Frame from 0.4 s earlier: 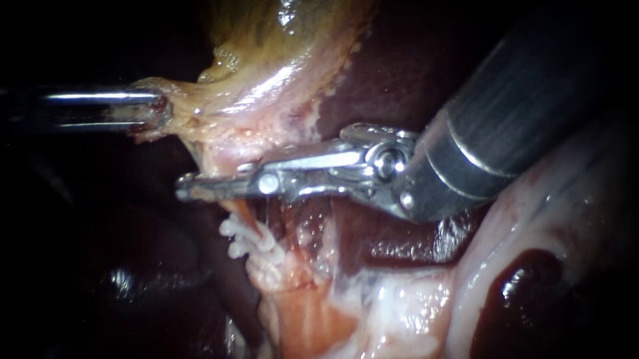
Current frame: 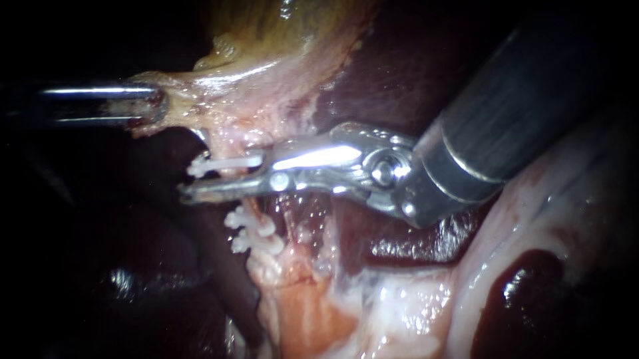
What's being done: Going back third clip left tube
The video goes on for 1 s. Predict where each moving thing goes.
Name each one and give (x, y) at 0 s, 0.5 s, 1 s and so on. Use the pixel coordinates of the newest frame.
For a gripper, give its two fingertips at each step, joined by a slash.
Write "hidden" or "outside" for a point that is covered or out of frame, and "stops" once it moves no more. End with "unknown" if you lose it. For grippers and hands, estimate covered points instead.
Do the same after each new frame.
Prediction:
right gripper: (181, 187)/(184, 199) (307, 162)/(303, 226) (385, 163)/(388, 230)

